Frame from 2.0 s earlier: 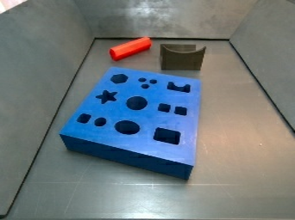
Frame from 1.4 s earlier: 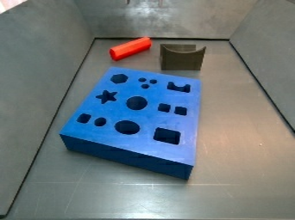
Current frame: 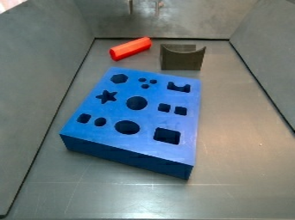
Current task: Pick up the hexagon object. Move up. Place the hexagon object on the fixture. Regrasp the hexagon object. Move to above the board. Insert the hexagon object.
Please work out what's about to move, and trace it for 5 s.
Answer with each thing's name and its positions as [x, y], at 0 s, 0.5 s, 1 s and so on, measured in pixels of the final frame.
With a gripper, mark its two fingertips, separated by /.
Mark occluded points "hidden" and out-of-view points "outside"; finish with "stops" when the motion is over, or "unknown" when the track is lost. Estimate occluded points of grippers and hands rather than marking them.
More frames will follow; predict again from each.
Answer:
red hexagonal peg: [130, 49] [130, 49] [130, 49] [132, 50] [134, 49] [135, 49] [136, 46] [136, 33] [136, 20] [137, 7] [145, 8]
gripper: [157, 17]/[133, 15] [158, 34]/[136, 31] [154, 46]/[134, 42] [148, 47]/[136, 45] [148, 46]/[139, 44] [150, 47]/[141, 45] [150, 42]/[141, 40] [151, 30]/[142, 29] [152, 16]/[142, 15] outside [159, 5]/[146, 5]

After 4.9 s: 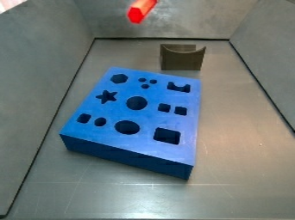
red hexagonal peg: [143, 7] [152, 14] [158, 14] [168, 7] [186, 0] [186, 15] [186, 30] [181, 45] stops
gripper: [157, 3]/[145, 3] [162, 8]/[149, 8] [166, 8]/[153, 8] [176, 4]/[162, 5] [189, 3]/[175, 4] [191, 7]/[178, 7] [189, 35]/[176, 35] [193, 53]/[171, 52] [199, 38]/[172, 38] [203, 19]/[174, 19] outside

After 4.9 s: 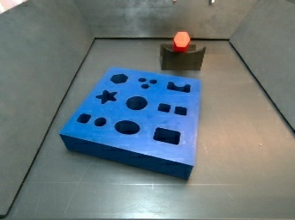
gripper: [211, 3]/[179, 2] outside outside outside outside outside outside outside stops

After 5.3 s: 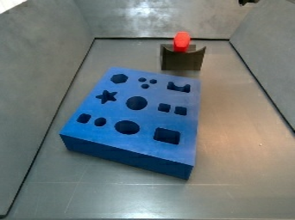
red hexagonal peg: [181, 45] [181, 45] [181, 45] [182, 45] [182, 45] [184, 37] [188, 17] [189, 0] hidden hidden [150, 0]
gripper: outside outside [197, 13]/[164, 12] [196, 34]/[166, 34] [198, 47]/[169, 47] [192, 39]/[179, 39] [199, 13]/[185, 13] outside outside outside outside

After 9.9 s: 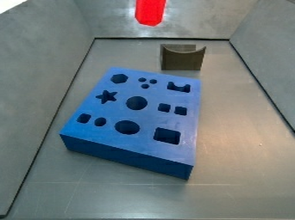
red hexagonal peg: [151, 0] [161, 0] [160, 0] [157, 1] [155, 2] [157, 9] [153, 19] [141, 30] [133, 36] [127, 34] [118, 37]
gripper: outside outside outside outside outside outside [164, 8]/[149, 1] [150, 25]/[136, 17] [140, 34]/[127, 26] [138, 23]/[125, 15] [122, 35]/[113, 25]

